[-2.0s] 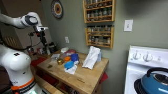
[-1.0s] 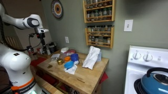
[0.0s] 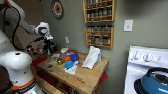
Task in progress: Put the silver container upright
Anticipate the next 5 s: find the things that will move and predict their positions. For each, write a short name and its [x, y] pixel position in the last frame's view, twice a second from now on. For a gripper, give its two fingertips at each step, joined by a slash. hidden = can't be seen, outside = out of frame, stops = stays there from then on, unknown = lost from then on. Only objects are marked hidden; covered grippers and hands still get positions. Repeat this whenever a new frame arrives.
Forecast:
gripper: [48, 52]/[50, 49] [49, 53]/[53, 50] [51, 56]/[56, 53] [50, 57]/[57, 56] [51, 59]/[57, 58] [52, 59]/[58, 59] [52, 59]/[58, 58] [54, 59]/[58, 59] [55, 59]/[58, 59] stops

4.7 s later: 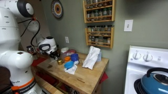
silver container: [55, 58] [55, 58] [54, 59] [53, 58] [51, 57] stops
gripper: [55, 59]/[58, 59] [56, 59]/[59, 59] [55, 61]/[59, 60] [52, 59]/[56, 58] [51, 57]/[55, 56] [52, 56]/[55, 56] [51, 56]/[55, 55] [51, 55]/[54, 54] [50, 53]/[56, 52] [49, 52]/[56, 50] [48, 49]/[53, 47]

